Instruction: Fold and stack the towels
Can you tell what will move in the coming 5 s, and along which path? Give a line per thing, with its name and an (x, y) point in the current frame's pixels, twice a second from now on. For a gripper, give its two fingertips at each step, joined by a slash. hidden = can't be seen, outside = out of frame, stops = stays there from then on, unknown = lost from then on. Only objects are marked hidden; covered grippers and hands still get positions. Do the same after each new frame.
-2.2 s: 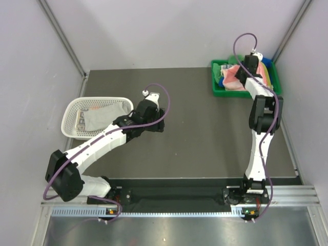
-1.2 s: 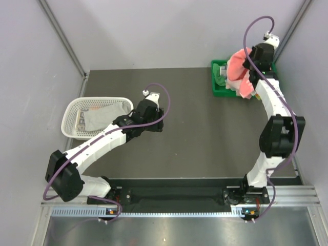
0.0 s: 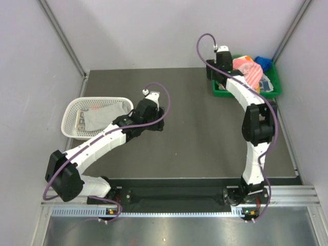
pink rabbit towel: (247, 73) (247, 73) (235, 74) (224, 76) (195, 99) (198, 133) (199, 137) (199, 137) (199, 138) (199, 138) (192, 146)
robot's left gripper: (154, 122)/(164, 124) (154, 122)/(164, 124) (155, 122)/(165, 123) (155, 121)/(164, 122) (145, 114)/(155, 113) (153, 120)/(162, 120) (162, 128)/(171, 125) (169, 121)/(178, 119) (174, 118)/(176, 118) (169, 126)/(169, 126) (158, 147)/(158, 147)
robot's right gripper: (211, 75)/(224, 74) (222, 80)/(229, 79) (228, 78)/(228, 78) (237, 41)/(237, 41) (206, 67)/(206, 67) (218, 138)/(222, 139) (204, 121)/(210, 121) (198, 118)/(204, 118) (198, 122)/(204, 121) (197, 118)/(204, 118) (177, 111)/(186, 109)

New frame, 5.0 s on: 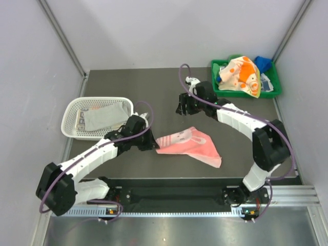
pink rabbit towel: (192, 146) (188, 142) (189, 127) (183, 141) (179, 144) (179, 145) (179, 145) (180, 140) (178, 120) (179, 119) (181, 118)
robot's left gripper: (158, 147)/(158, 147) (163, 135)/(163, 135) (189, 91)/(189, 91) (158, 149)/(158, 149) (151, 157)/(151, 157) (149, 156)/(149, 156) (149, 156)/(149, 156) (149, 147)/(149, 147) (153, 108)/(153, 108) (147, 92)/(147, 92) (155, 85)/(155, 85)
robot's right gripper: (177, 111)/(186, 109) (166, 126)/(173, 121) (178, 113)/(183, 113) (177, 115)/(186, 113) (165, 116)/(174, 111) (152, 129)/(159, 122) (151, 127)/(157, 123) (163, 124)/(163, 124) (184, 82)/(184, 82) (220, 74)/(220, 74) (215, 75)/(215, 75)

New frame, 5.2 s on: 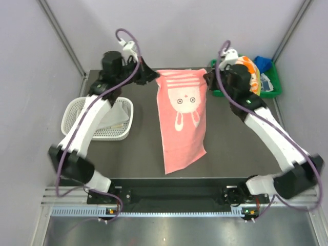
pink rabbit towel: (182, 118) (182, 116) (182, 122) (182, 128) stops
robot's left gripper: (158, 75)/(158, 75) (160, 79)/(160, 79) (164, 98)/(164, 98) (161, 121)/(166, 121) (164, 126)/(170, 124) (166, 131)/(170, 129) (164, 135)/(168, 134) (162, 137)/(168, 135) stops
robot's right gripper: (205, 75)/(205, 75) (196, 78)/(196, 78) (201, 95)/(201, 95) (202, 119)/(209, 120) (202, 107)/(209, 109) (202, 118)/(208, 119) (206, 125)/(212, 126) (204, 126)/(210, 128) (204, 132)/(208, 133) stops

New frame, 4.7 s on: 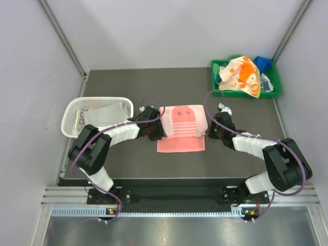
robot's left gripper: (161, 138)/(166, 136) (162, 137)/(166, 136) (164, 135)/(164, 135) (164, 136)/(164, 135) (162, 136)/(166, 135) (164, 136)/(167, 135) (166, 135)/(166, 135) (166, 134)/(166, 134) (163, 128)/(163, 128) (161, 125)/(161, 125) (157, 133)/(157, 133)

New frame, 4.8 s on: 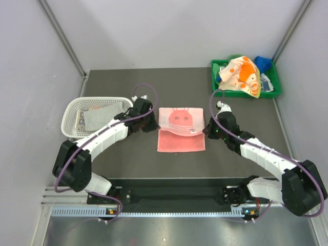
robot's left gripper: (159, 128)/(159, 128) (156, 136)/(156, 136) (156, 139)/(156, 139) (156, 147)/(156, 147) (157, 145)/(157, 145) (158, 150)/(158, 150) (154, 148)/(158, 147) (167, 113)/(170, 112) (170, 115)/(172, 115) (168, 114)/(170, 113) (159, 111)/(163, 110)
robot's right gripper: (204, 130)/(204, 130) (202, 136)/(203, 136) (204, 139)/(204, 139) (204, 145)/(205, 145) (206, 143)/(206, 143) (206, 150)/(206, 150) (204, 148)/(210, 149) (190, 116)/(192, 117) (181, 115)/(183, 116) (194, 111)/(195, 111) (201, 107)/(204, 108)

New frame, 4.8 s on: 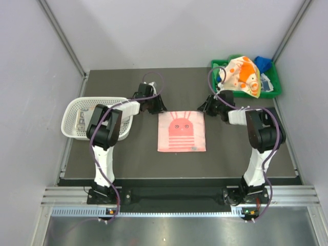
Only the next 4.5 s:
robot's left gripper: (163, 111)/(167, 110) (156, 111)/(161, 110) (157, 115)/(163, 114) (158, 113)/(162, 113) (161, 113)/(161, 113) (161, 112)/(161, 112) (160, 105)/(160, 105) (159, 111)/(159, 111) (159, 124)/(159, 124) (157, 128)/(157, 128)
robot's right gripper: (198, 109)/(200, 110) (204, 108)/(208, 109) (200, 112)/(206, 113) (201, 112)/(204, 112) (201, 112)/(203, 112) (202, 108)/(202, 108) (203, 104)/(203, 104) (206, 114)/(206, 114) (207, 124)/(207, 124) (205, 128)/(206, 128)

